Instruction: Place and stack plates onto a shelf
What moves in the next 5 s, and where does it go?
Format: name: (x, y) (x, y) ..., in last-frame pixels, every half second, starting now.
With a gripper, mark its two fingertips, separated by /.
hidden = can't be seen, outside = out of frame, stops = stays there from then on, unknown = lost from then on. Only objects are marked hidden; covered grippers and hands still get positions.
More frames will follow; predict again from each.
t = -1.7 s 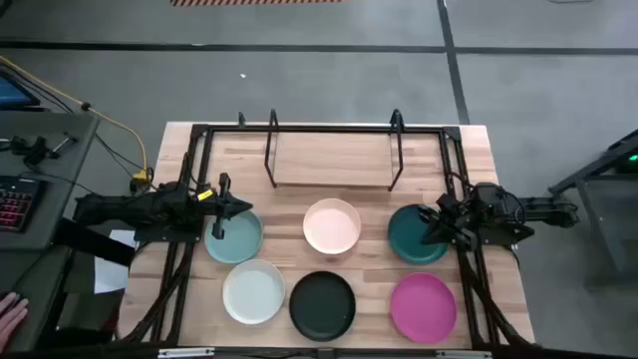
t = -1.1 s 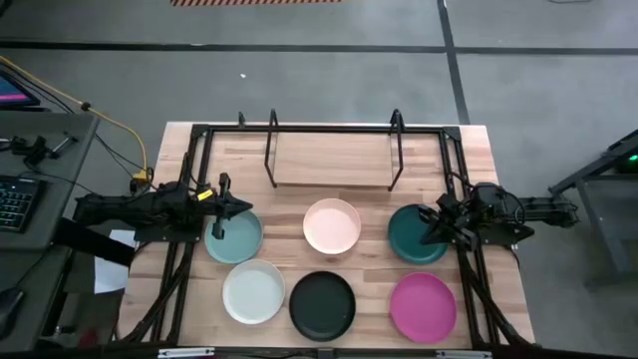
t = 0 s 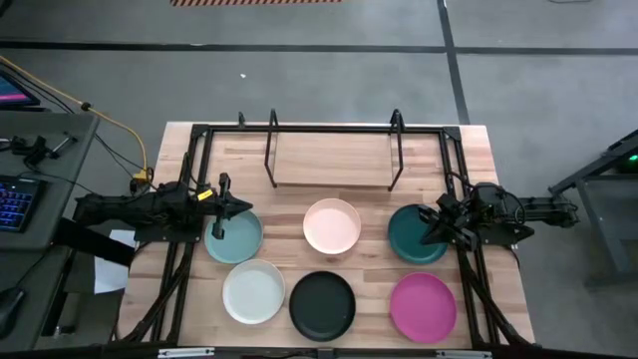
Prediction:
pale pink plate: (332, 226) (332, 226) (332, 226) (332, 226) (332, 226) (332, 226) (332, 226) (332, 226) (332, 226) (335, 215) (341, 187)
robot's left gripper: (253, 207)/(253, 207) (253, 207)/(253, 207) (253, 207)/(253, 207) (253, 207)/(253, 207) (253, 204)/(253, 204) (251, 201)/(251, 201) (249, 196)/(249, 196) (249, 196)/(249, 196) (249, 196)/(249, 196) (249, 196)/(249, 196) (248, 188)/(248, 188)
robot's right gripper: (422, 243)/(422, 243) (422, 243)/(422, 243) (422, 243)/(422, 243) (413, 230)/(413, 230) (409, 206)/(409, 206) (414, 197)/(414, 197) (395, 180)/(395, 175) (361, 198)/(366, 192) (356, 214)/(362, 208) (353, 221)/(358, 216) (354, 192)/(354, 192)

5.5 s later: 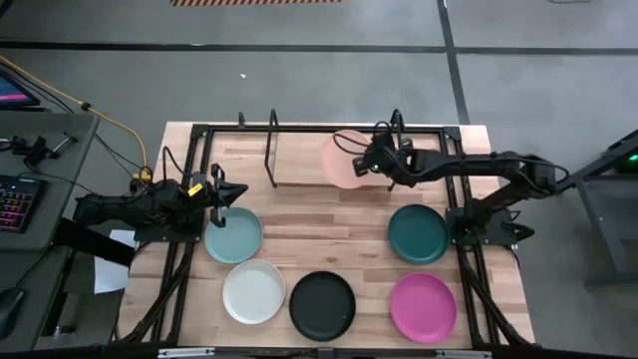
pale pink plate: (348, 160) (355, 154) (356, 160) (359, 171) (359, 171) (359, 171) (359, 171) (359, 170) (361, 167) (367, 161) (368, 161)
robot's right gripper: (372, 147)/(372, 147) (377, 142)/(377, 142) (377, 143)/(380, 142) (352, 142)/(358, 139) (322, 194)/(322, 193) (326, 177)/(326, 177) (336, 167)/(336, 167) (321, 179)/(321, 179) (337, 189)/(337, 189) (345, 179)/(345, 179) (339, 199)/(339, 199)

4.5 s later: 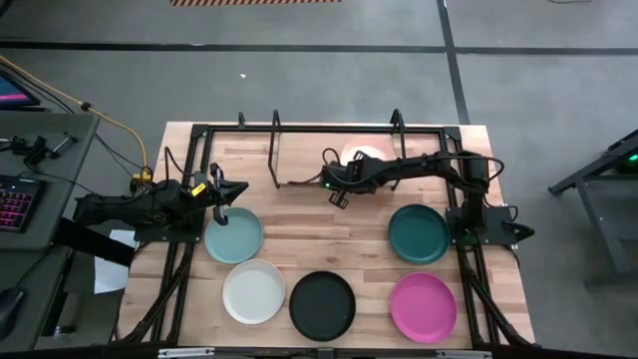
light blue plate: (233, 235) (233, 235) (233, 235) (233, 235) (233, 235) (233, 235) (239, 229) (245, 222) (284, 231) (307, 184) (314, 158)
robot's left gripper: (249, 185)/(249, 185) (249, 188)/(249, 188) (249, 192)/(249, 192) (252, 196)/(252, 197) (270, 210)/(269, 221) (260, 235)/(265, 244) (258, 237)/(265, 245) (260, 241)/(261, 242) (285, 256)/(285, 257) (314, 205)/(314, 205) (317, 183)/(317, 183)
robot's right gripper: (345, 178)/(345, 178) (339, 202)/(339, 202) (368, 206)/(368, 206) (353, 201)/(353, 201) (352, 187)/(352, 187) (351, 180)/(352, 180) (351, 181)/(351, 181) (352, 181)/(352, 181) (353, 183)/(353, 183) (354, 173)/(354, 173) (354, 165)/(354, 165)

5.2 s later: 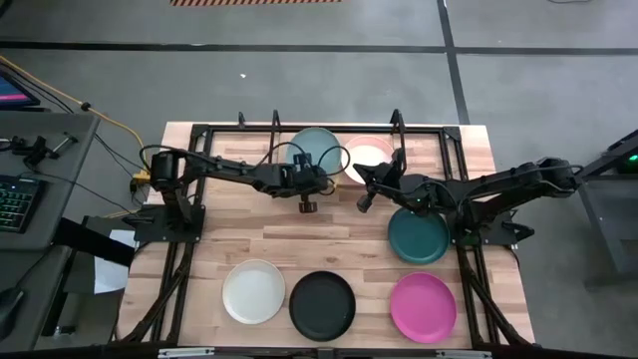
light blue plate: (314, 154) (314, 159) (313, 158) (314, 158) (313, 157) (313, 156) (313, 152) (317, 137) (350, 143) (366, 149) (370, 154)
robot's left gripper: (316, 180)/(316, 180) (317, 181)/(317, 182) (311, 174)/(311, 181) (309, 177)/(309, 186) (308, 172)/(308, 180) (308, 174)/(308, 182) (309, 174)/(309, 179) (320, 163)/(320, 163) (347, 172)/(347, 172) (364, 177)/(364, 177) (364, 180)/(363, 182)

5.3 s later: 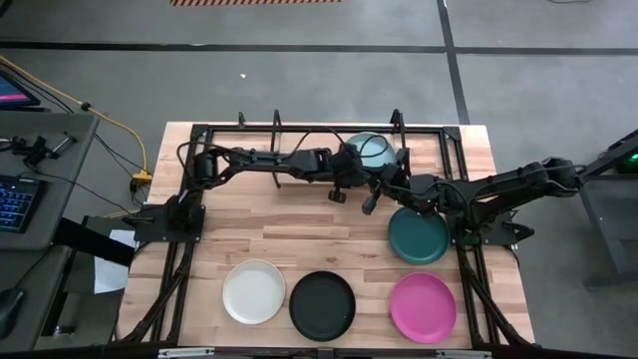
white plate: (253, 291) (253, 291) (253, 291) (253, 291) (253, 291) (253, 291) (257, 285) (263, 276) (270, 266) (303, 211) (345, 156)
robot's left gripper: (356, 171)/(355, 177) (342, 173)/(341, 180) (316, 194)/(316, 201) (284, 188)/(285, 196) (284, 188)/(286, 195) (267, 254)/(266, 260) (253, 260)/(252, 267) (251, 260)/(250, 266) (259, 255)/(259, 256) (297, 176)/(297, 176) (327, 122)/(327, 122)

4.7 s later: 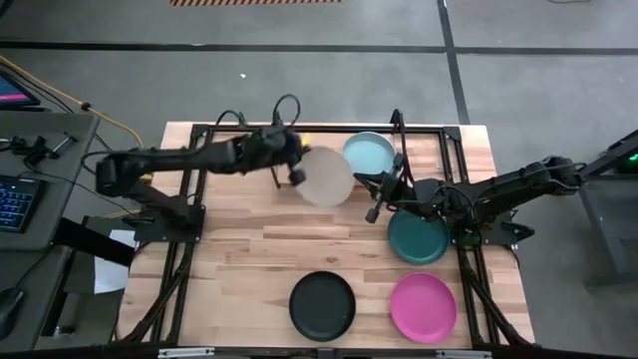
white plate: (324, 177) (360, 142) (367, 141) (368, 145) (368, 148) (367, 156) stops
robot's left gripper: (310, 149)/(310, 149) (342, 114)/(343, 114) (350, 121)/(350, 121) (350, 123)/(350, 124) (351, 125)/(352, 127) (347, 123)/(350, 129) (333, 156)/(335, 162) (290, 181)/(290, 189) (281, 179)/(281, 188) stops
robot's right gripper: (355, 174)/(355, 174) (355, 174)/(355, 174) (355, 174)/(355, 174) (355, 174)/(355, 174) (355, 174)/(355, 174) (355, 175)/(355, 175) (355, 177)/(355, 177) (354, 179)/(354, 179) (351, 187)/(353, 183) (372, 241)/(377, 231) (396, 257)/(402, 250)

